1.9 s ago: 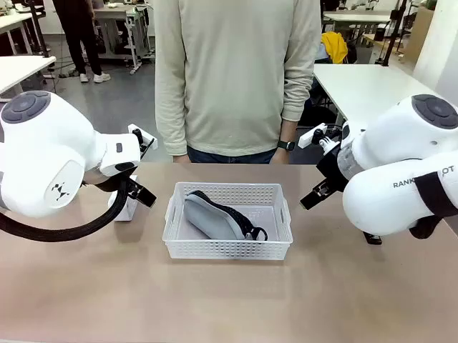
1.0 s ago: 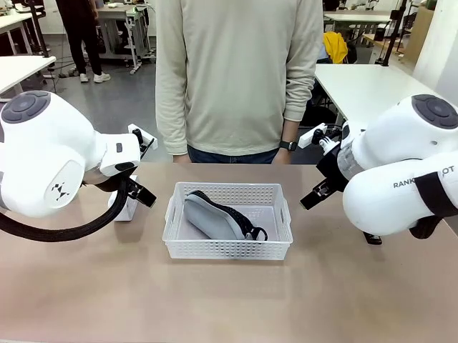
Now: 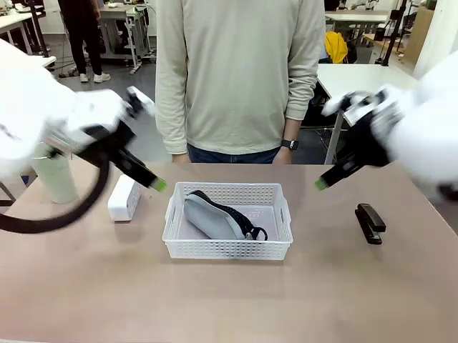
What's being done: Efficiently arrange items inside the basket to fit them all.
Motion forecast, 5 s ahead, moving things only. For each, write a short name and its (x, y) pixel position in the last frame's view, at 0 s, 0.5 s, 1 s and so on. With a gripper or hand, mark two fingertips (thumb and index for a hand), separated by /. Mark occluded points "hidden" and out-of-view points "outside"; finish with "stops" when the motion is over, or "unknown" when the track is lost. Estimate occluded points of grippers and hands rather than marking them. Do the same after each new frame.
grey zippered pouch: (220, 218) (220, 218) (228, 203) (252, 204) (263, 214) stops
hand on the left: (190, 174)/(184, 184) (213, 146)/(211, 154) (216, 156)/(211, 167) (245, 164)/(235, 179) (258, 174)/(249, 192) (253, 162)/(244, 175) (232, 162)/(224, 174) (208, 167)/(201, 178) (183, 172)/(177, 183) (178, 174)/(172, 185) (186, 171)/(180, 182)
hand on the right: (273, 171)/(278, 182) (243, 145)/(245, 152) (235, 163)/(247, 167) (248, 190)/(264, 193) (257, 211)/(271, 212) (266, 193)/(275, 200) (267, 184)/(275, 192) (266, 178)/(273, 188) (265, 173)/(271, 183) (264, 170)/(270, 181) (269, 172)/(274, 182)
robot's left gripper: (160, 188)/(142, 169) outside outside outside outside outside outside outside (70, 168)/(50, 161) (81, 177)/(63, 169) (113, 183)/(79, 176)
robot's right gripper: (342, 170)/(319, 184) outside outside outside outside stops

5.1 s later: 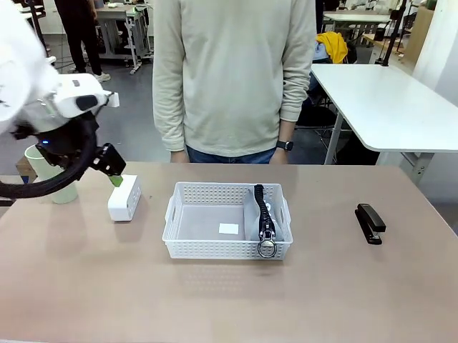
white power strip: (125, 197) (125, 197) (125, 197) (125, 197) (125, 197) (125, 197) (125, 197) (125, 197) (125, 197) (125, 197) (117, 188)
hand on the left: (188, 171)/(182, 182) (207, 169)/(201, 179) (196, 170)/(190, 181) (196, 171)/(190, 181) (196, 171)/(190, 182) (196, 172)/(190, 182) stops
hand on the right: (270, 172)/(276, 183) (287, 173)/(293, 184) (278, 173)/(283, 184) (275, 173)/(281, 184) stops
robot's left gripper: (117, 183)/(81, 176) (125, 162)/(93, 155) (125, 160)/(94, 155) (128, 173)/(95, 172) (133, 173)/(97, 177) (133, 178)/(99, 180) (137, 203)/(105, 202) (140, 210)/(109, 209) (128, 210)/(124, 209) (134, 208)/(117, 208) (131, 205)/(114, 204)

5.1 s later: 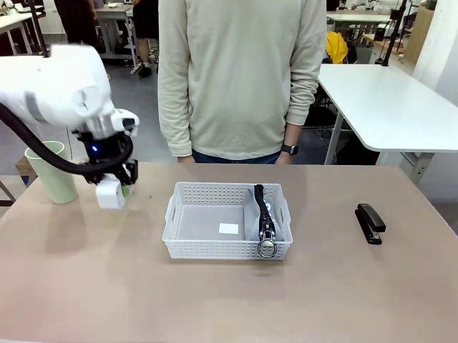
white power strip: (114, 186) (73, 204) (104, 200) (153, 191) (203, 182) (205, 194) (207, 207) (208, 217) stops
hand on the left: (195, 175)/(189, 186) (196, 175)/(191, 186) outside outside outside outside outside outside outside outside (203, 156)/(198, 166)
hand on the right: (275, 175)/(281, 186) (276, 176)/(282, 186) (276, 176)/(282, 186) (276, 175)/(282, 186) (276, 175)/(281, 186) (275, 175)/(281, 186) (275, 175)/(281, 186) (275, 175)/(280, 186) (274, 175)/(280, 186) (274, 175)/(280, 186) (255, 152)/(257, 160)
robot's left gripper: (127, 199)/(109, 199) (77, 211)/(61, 205) (72, 224)/(58, 216) (108, 211)/(93, 204) (202, 199)/(191, 186) (211, 207)/(200, 197) (211, 232)/(200, 221) (214, 235)/(196, 216) (215, 232)/(197, 212) (215, 220)/(197, 201) (104, 162)/(99, 159)

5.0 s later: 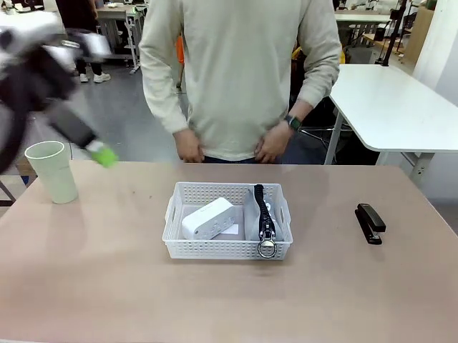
white power strip: (208, 219) (212, 219) (230, 217) (238, 218) stops
hand on the left: (203, 156)/(198, 166) (206, 193)/(191, 210) (238, 215)/(225, 237) (231, 205)/(221, 226) (186, 161)/(180, 172) (174, 176)/(168, 186) (173, 177)/(168, 188) (178, 176)/(173, 187) (190, 174)/(185, 185) (198, 173)/(192, 184) (201, 174)/(195, 185)
hand on the right: (255, 152)/(257, 160) (222, 172)/(229, 190) (227, 191)/(238, 204) (234, 184)/(245, 197) (266, 164)/(270, 174) (253, 169)/(258, 179) (257, 170)/(262, 181) (261, 172)/(266, 183) (268, 173)/(274, 184) (274, 174)/(280, 185) (277, 174)/(283, 185)
robot's left gripper: (104, 162)/(99, 159) outside outside stops
robot's right gripper: outside outside outside outside outside outside (446, 194)/(410, 185) (440, 206)/(395, 200) (412, 212)/(373, 201) (403, 214)/(364, 201) (399, 218)/(361, 207)

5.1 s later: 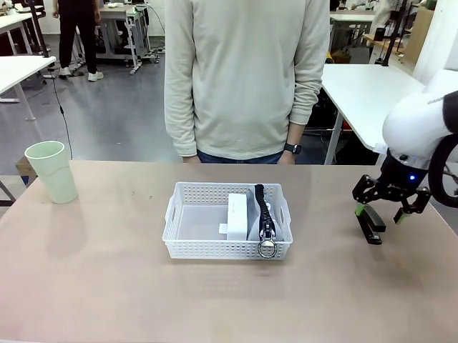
black stapler: (370, 223) (370, 223) (370, 223) (370, 223) (370, 223) (371, 224) (371, 188) (371, 202) (308, 206) (246, 210) (212, 212)
hand on the right: (278, 174)/(283, 185) (276, 174)/(282, 185) (274, 173)/(280, 184) (271, 173)/(277, 183) (269, 172)/(275, 183) (268, 171)/(273, 182) stops
robot's right gripper: (396, 221)/(360, 211) (391, 227)/(359, 224) (390, 225)/(357, 222) (378, 232)/(357, 231) (378, 229)/(359, 228) (375, 228)/(362, 227) (375, 193)/(362, 195) (375, 206)/(362, 208) (279, 155)/(270, 162) (212, 186)/(203, 196) (218, 215)/(208, 223)

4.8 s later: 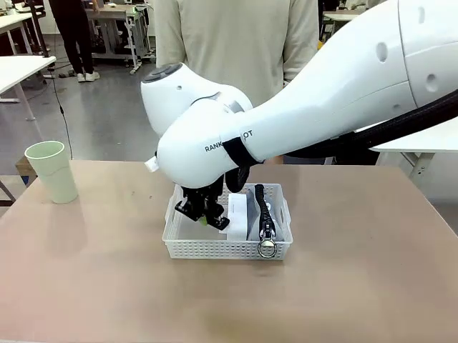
black stapler: (208, 213) (212, 212) (209, 213) (208, 217) (208, 222) (208, 224) (208, 224) (208, 224) (208, 224) (214, 223) (221, 222)
hand on the left: outside outside outside outside outside outside (192, 166)/(186, 177) (194, 156)/(193, 167) (213, 220)/(205, 229) (221, 221)/(221, 237) (224, 221)/(223, 235)
hand on the right: (265, 172)/(270, 183) (265, 172)/(271, 183) (265, 172)/(271, 183) (265, 172)/(271, 183) (264, 172)/(270, 183) (264, 172)/(269, 183) (259, 165)/(263, 175) (212, 161)/(219, 170) (184, 197)/(196, 206) (207, 198)/(218, 203) (213, 198)/(220, 206)
robot's right gripper: (213, 211)/(203, 221) (218, 213)/(208, 221) (213, 213)/(202, 220) (221, 208)/(194, 224) (220, 208)/(195, 224) (220, 205)/(194, 222) (251, 178)/(225, 190) (374, 172)/(356, 150) (415, 196)/(417, 164) (408, 191)/(405, 160) (411, 192)/(408, 161)

